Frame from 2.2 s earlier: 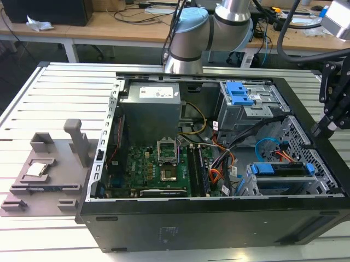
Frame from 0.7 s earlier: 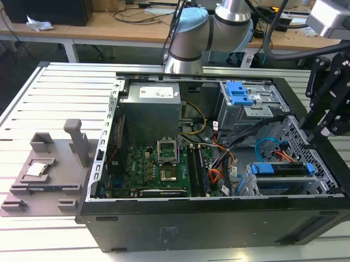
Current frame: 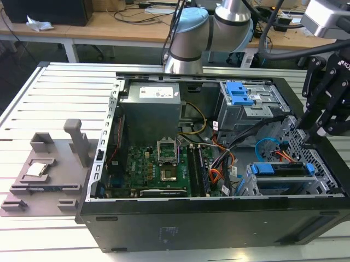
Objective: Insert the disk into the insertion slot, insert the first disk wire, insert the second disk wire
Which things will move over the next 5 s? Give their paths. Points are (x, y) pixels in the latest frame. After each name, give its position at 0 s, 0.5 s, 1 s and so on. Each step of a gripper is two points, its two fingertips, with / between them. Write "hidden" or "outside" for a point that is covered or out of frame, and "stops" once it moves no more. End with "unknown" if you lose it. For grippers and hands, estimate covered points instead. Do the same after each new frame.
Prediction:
gripper: (301, 127)/(308, 140) (299, 127)/(306, 140) (296, 128)/(305, 141) (287, 131)/(296, 143) (282, 132)/(290, 144) (277, 134)/(286, 145) (275, 137)/(284, 149) (274, 138)/(283, 150) (277, 142)/(281, 147) (278, 143)/(280, 146) (278, 145)/(281, 148)

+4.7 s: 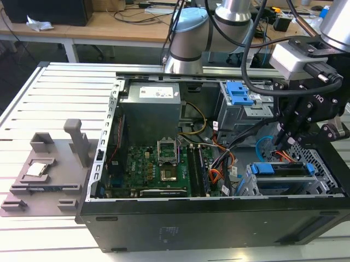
blue SATA data cable: (268, 145) (268, 147) (269, 149) (270, 152) stops
gripper: (278, 143)/(280, 146) (279, 147)/(281, 150) (282, 153)/(284, 156) (281, 157)/(284, 160) (281, 160)/(283, 163) stops

